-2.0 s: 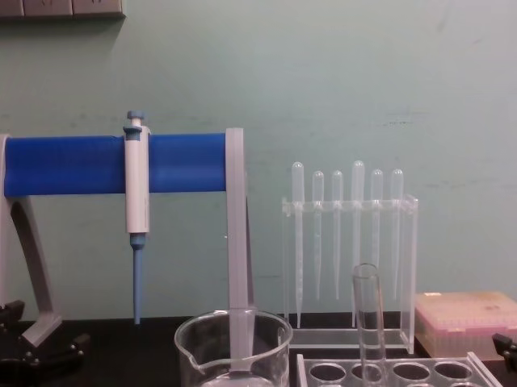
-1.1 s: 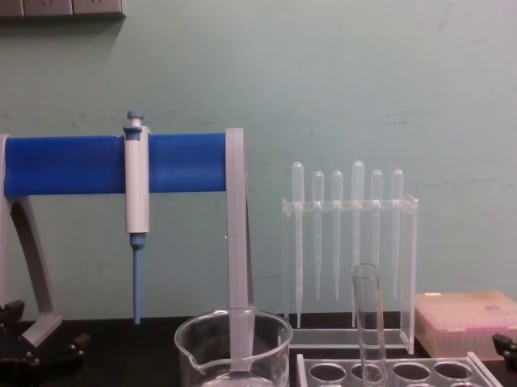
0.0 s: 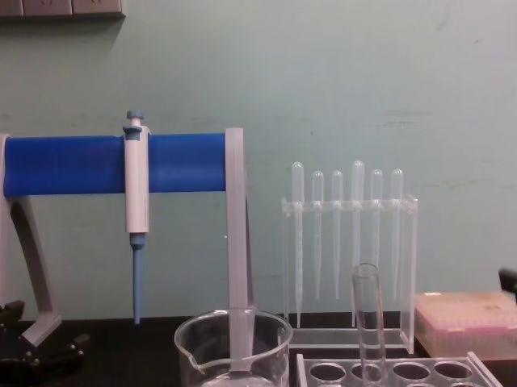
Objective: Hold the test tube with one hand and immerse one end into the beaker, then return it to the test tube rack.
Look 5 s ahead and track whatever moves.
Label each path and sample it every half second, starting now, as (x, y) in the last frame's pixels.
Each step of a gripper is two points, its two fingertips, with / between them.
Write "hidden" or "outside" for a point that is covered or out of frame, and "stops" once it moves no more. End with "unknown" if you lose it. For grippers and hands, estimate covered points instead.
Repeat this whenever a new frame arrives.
glass test tube: (372, 363) (372, 363) (372, 363) (372, 363) (372, 363) (372, 363) (372, 363) (374, 363) (380, 329) (387, 262) (393, 196)
robot's right gripper: (508, 274)/outside (498, 280)/outside (456, 360)/(464, 284) (403, 382)/(410, 310) (357, 375)/(370, 308) (354, 370)/(367, 308) (356, 354)/(364, 320) (362, 343)/(366, 326) (371, 300)/(375, 286) (383, 210)/(388, 201) (385, 154)/(391, 148)

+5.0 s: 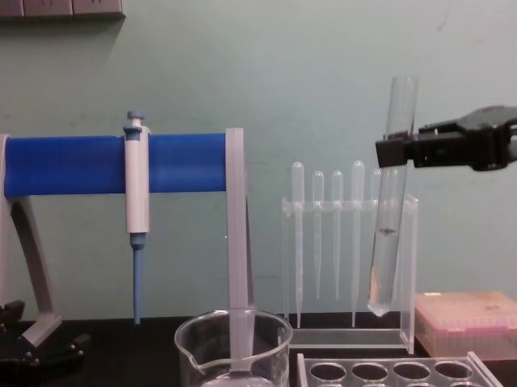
glass test tube: (393, 196) (392, 188) (390, 181) stops
robot's right gripper: (385, 154)/(391, 148) (384, 139)/(389, 133) stops

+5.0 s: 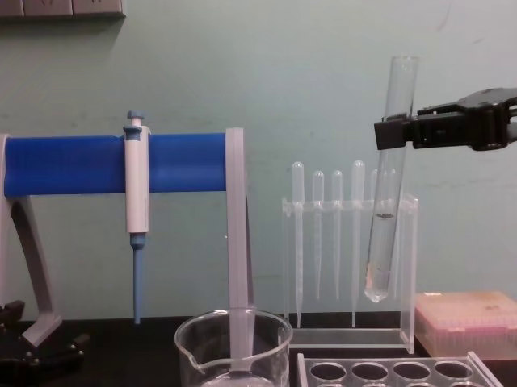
glass test tube: (390, 179) (390, 179) (390, 179) (390, 179) (390, 179) (390, 179) (390, 179) (390, 179) (390, 179) (366, 153) (305, 146)
robot's right gripper: (384, 139)/(390, 133) (384, 139)/(390, 133) (384, 139)/(390, 133) (384, 139)/(390, 133) (384, 139)/(390, 133) (384, 139)/(390, 133) (384, 139)/(390, 133) (384, 139)/(390, 133) (384, 139)/(390, 133) (364, 112)/(370, 107) (294, 101)/(302, 96)

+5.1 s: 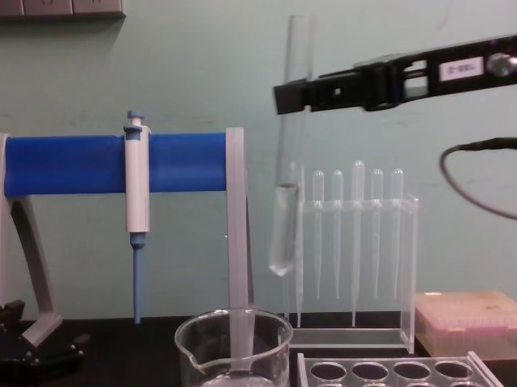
glass test tube: (291, 146) (260, 220) (249, 288) (248, 325) (250, 346) stops
robot's right gripper: (281, 105)/(288, 100) (245, 177)/(253, 170) (235, 258)/(244, 248) (234, 296)/(244, 284) (237, 310)/(246, 299) stops

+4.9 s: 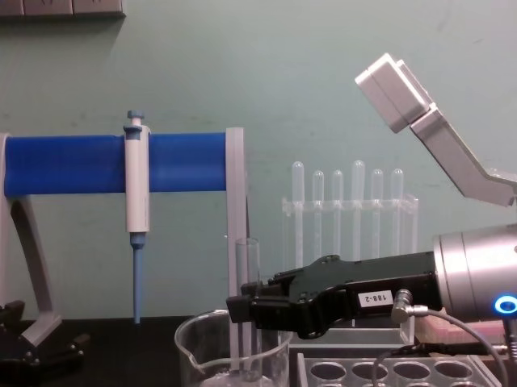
glass test tube: (250, 346) (250, 346) (250, 346) (250, 346) (250, 346) (250, 346) (250, 346) (250, 336) (248, 285) (252, 224) (289, 148)
robot's right gripper: (237, 309)/(246, 298) (237, 309)/(246, 298) (237, 309)/(246, 298) (237, 309)/(246, 298) (237, 309)/(246, 298) (237, 309)/(246, 298) (237, 309)/(246, 298) (237, 309)/(246, 298) (235, 279)/(245, 268) (239, 172)/(249, 167) (281, 91)/(290, 88)

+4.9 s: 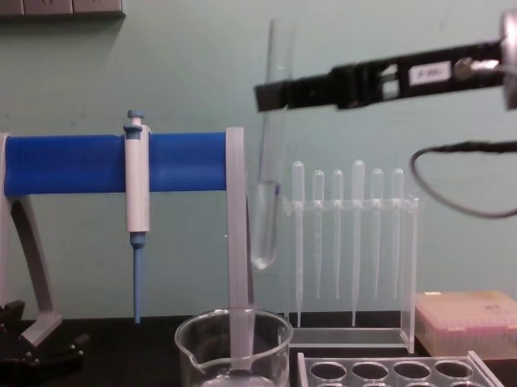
glass test tube: (272, 145) (355, 159) (383, 214) (380, 250) (386, 273) (388, 294) (385, 313) (385, 331) (386, 340) (385, 347) (385, 347)
robot's right gripper: (268, 98)/(277, 95) (349, 114)/(356, 110) (377, 173)/(383, 167) (373, 208)/(379, 201) (379, 234)/(385, 226) (378, 256)/(385, 247) (375, 277)/(382, 268) (373, 300)/(380, 289) (375, 310)/(382, 299) (374, 318)/(380, 307) (373, 320)/(381, 307)

